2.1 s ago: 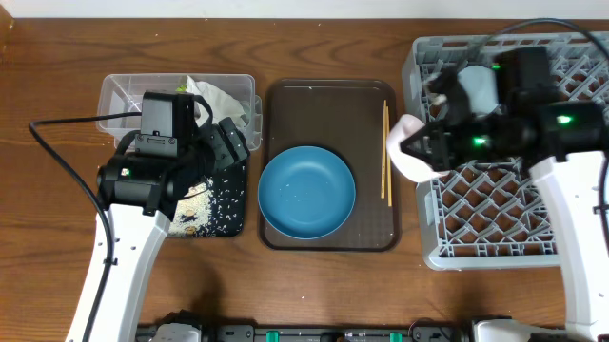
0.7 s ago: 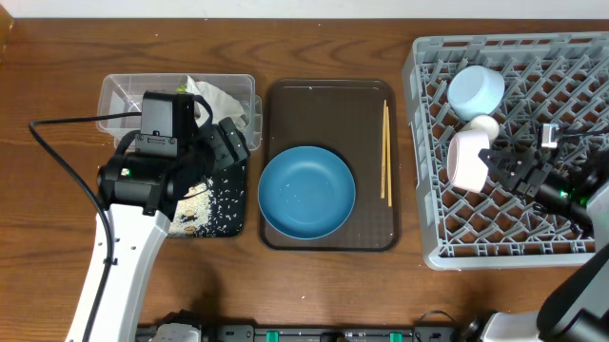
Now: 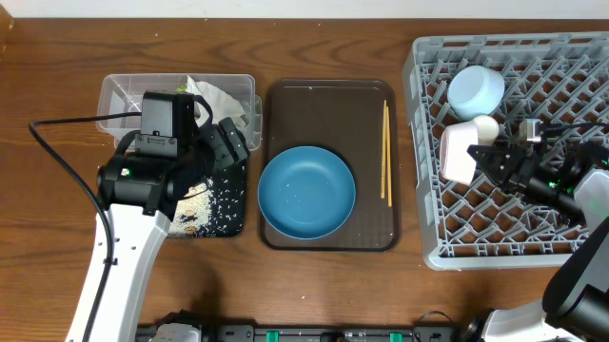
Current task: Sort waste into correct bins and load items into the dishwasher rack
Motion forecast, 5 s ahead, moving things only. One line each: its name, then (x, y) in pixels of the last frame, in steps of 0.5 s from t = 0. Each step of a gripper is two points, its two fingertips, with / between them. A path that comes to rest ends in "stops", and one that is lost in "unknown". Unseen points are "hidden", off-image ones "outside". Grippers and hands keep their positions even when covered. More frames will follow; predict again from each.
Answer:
pink bowl: (459, 153) (449, 156) (450, 161) (450, 167) (457, 180) (465, 195) stops
robot's right gripper: (468, 149)/(468, 149) (458, 151)/(458, 151) (458, 154)/(458, 154) (465, 156)/(465, 156) (485, 169)/(485, 170) (527, 163)/(514, 188) (497, 127)/(516, 153) (374, 138)/(420, 137) (362, 147)/(376, 147) (360, 162)/(369, 162) (369, 157)/(383, 159)

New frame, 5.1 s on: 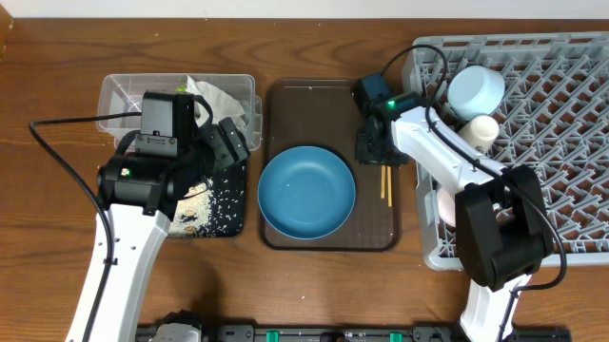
wooden chopstick: (383, 149) (383, 149) (382, 149) (386, 135) (397, 100) (421, 95) (433, 102) (431, 118) (431, 125) (433, 129) (434, 133)
robot's right gripper: (369, 157)/(384, 158) (372, 163)/(385, 165) (373, 164)/(380, 165) (377, 165)/(377, 165) (391, 122)/(391, 122) (430, 118)/(430, 118) (437, 125)/(437, 125) (439, 125)/(443, 125) (432, 126)/(443, 125) (379, 136)/(395, 135) (349, 152)/(396, 152)

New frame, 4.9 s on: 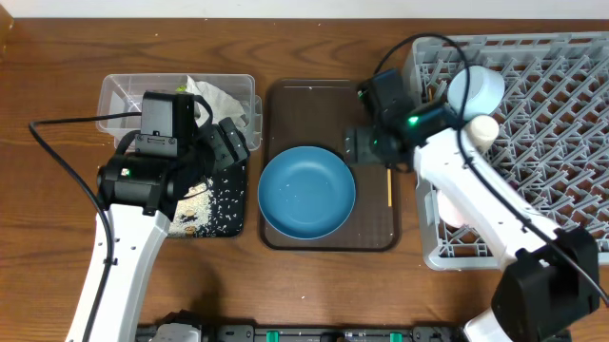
wooden chopstick: (388, 157) (388, 157) (388, 157) (388, 157) (388, 157) (388, 157) (383, 156) (384, 157) (388, 156) (409, 141) (429, 127)
robot's right gripper: (350, 149)/(395, 148) (364, 160)/(386, 160) (372, 164)/(388, 164) (380, 164)/(396, 166) (381, 163)/(394, 164) (381, 164)/(392, 165) (380, 165)/(387, 165) (384, 165)/(384, 165) (386, 155)/(386, 155) (430, 135)/(430, 135) (447, 135)/(447, 135)

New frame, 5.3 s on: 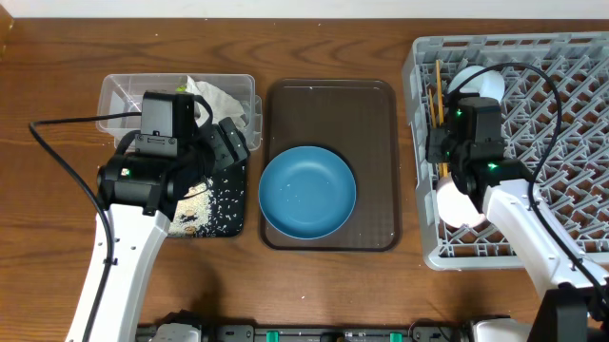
wooden chopstick: (442, 118) (434, 132) stops
blue plate: (306, 192) (306, 192) (306, 192) (306, 192) (306, 192) (308, 191) (313, 186) (323, 177) (339, 162) (355, 147) (401, 125)
robot's right gripper: (441, 129)/(441, 129) (430, 128)/(454, 127) (380, 142)/(398, 141) (319, 187)/(335, 180) (287, 218)/(303, 204) (271, 236)/(282, 224) (280, 229)/(285, 224) (288, 223)/(293, 218) (296, 221)/(296, 220) (292, 206)/(292, 206) (386, 137)/(386, 137)

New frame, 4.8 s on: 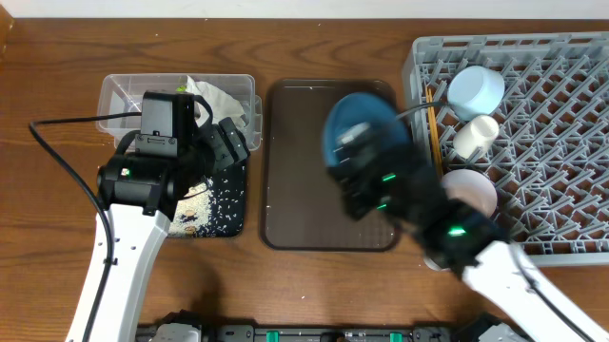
blue plate: (364, 139) (456, 105) (531, 83) (542, 101) (564, 112) (557, 114) (543, 126) (544, 135) (544, 142) stops
robot's right gripper: (334, 166)/(334, 166) (480, 96)/(480, 96) (522, 88)/(522, 88) (543, 98)/(543, 98) (578, 106)/(578, 106) outside outside (565, 81)/(560, 85) (504, 74)/(507, 83) (502, 76)/(516, 86) (502, 93)/(516, 96)

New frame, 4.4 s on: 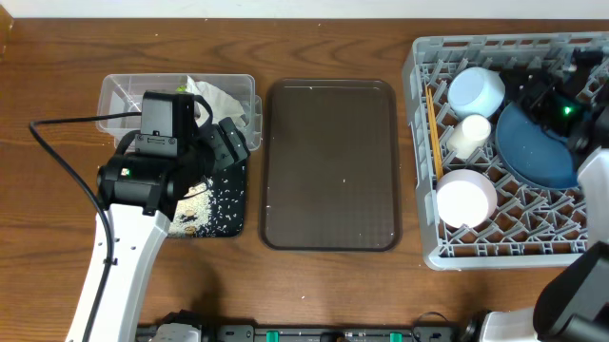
blue plate: (544, 143) (544, 143) (544, 143) (545, 143) (546, 143) (545, 131) (544, 112) (542, 92) (546, 99) stops
robot's right gripper: (502, 73)/(511, 84) (497, 90)/(513, 94) (501, 109)/(515, 111) (497, 127)/(500, 128) (495, 132)/(499, 133) (494, 131)/(494, 131) (509, 90)/(509, 90) (553, 77)/(553, 77) (565, 89)/(565, 89) stops

